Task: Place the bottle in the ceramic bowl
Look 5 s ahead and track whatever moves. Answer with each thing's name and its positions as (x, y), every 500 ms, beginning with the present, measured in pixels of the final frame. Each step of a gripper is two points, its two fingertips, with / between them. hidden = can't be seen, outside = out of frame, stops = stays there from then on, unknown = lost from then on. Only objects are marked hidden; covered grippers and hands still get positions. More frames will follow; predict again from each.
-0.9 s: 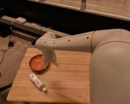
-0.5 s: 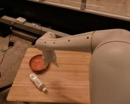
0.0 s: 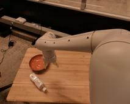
robot's right gripper: (46, 68)/(58, 67) (46, 68)/(58, 67) (46, 68)/(58, 67) (46, 68)/(58, 67) (38, 76)/(50, 70) (36, 82)/(47, 74) (33, 84)/(43, 75) (31, 85)/(41, 77) (30, 85)/(40, 77) (30, 86)/(40, 78) (34, 83)/(36, 80)

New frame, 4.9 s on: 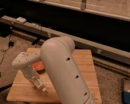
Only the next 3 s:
small white-labelled plastic bottle: (38, 84) (34, 79) (33, 71) (32, 62) (33, 59) (35, 60) (37, 61)
robot's right gripper: (34, 84)/(37, 80) (31, 78)/(32, 77) (28, 68)/(29, 68) (30, 60)/(31, 60) (30, 59)/(36, 54) (31, 59)/(42, 52) (32, 59)/(43, 52)

